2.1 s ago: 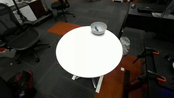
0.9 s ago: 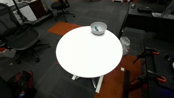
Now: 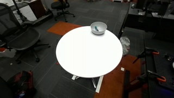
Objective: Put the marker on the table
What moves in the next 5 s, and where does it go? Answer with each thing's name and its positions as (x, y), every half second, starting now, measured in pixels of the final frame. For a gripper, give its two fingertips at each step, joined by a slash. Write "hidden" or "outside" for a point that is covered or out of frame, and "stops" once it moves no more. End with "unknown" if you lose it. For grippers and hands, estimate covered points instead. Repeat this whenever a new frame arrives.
gripper: (159, 15)/(142, 21) (148, 12)/(132, 15) (137, 7)/(121, 8) (126, 3)/(112, 4) (117, 3)/(105, 3) (113, 5)/(101, 5) (113, 5)/(101, 5) (112, 7)/(100, 6) (110, 13)/(99, 11) (108, 18)/(98, 17) (107, 22)/(97, 22)

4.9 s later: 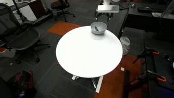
teal marker: (97, 29) (97, 29) (97, 29) (97, 29) (97, 29) (97, 29) (97, 29) (97, 29) (98, 29) (99, 28) (101, 19)
gripper: (107, 21)/(98, 21) (106, 24)/(96, 24) (105, 26)/(97, 26) (105, 27)/(96, 27) (104, 27)/(95, 28) (104, 27)/(95, 28) (103, 28)/(95, 29) (101, 29)/(95, 29) (99, 30)/(98, 30) (100, 28)/(99, 28) (102, 18)/(101, 18)

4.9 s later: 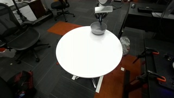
teal marker: (101, 22) (103, 11) (100, 5) (96, 4) (93, 13) (90, 23) (87, 33) (86, 41) (86, 45) (86, 48) (86, 51)
gripper: (101, 21)/(100, 21) (103, 10)/(102, 10) (100, 3)/(97, 3) (95, 1)/(93, 1) (91, 7)/(89, 7) (89, 20)/(86, 21) (85, 31)/(83, 32) (85, 39)/(83, 40) (85, 43)/(83, 44) (86, 46)/(84, 47) (86, 49)/(84, 50)

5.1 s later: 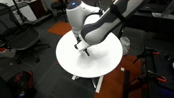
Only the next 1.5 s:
teal marker: (86, 51) (82, 55) stops
gripper: (86, 49)/(84, 50) (88, 50)/(80, 54) (89, 48)/(79, 53) (89, 36)/(79, 39)

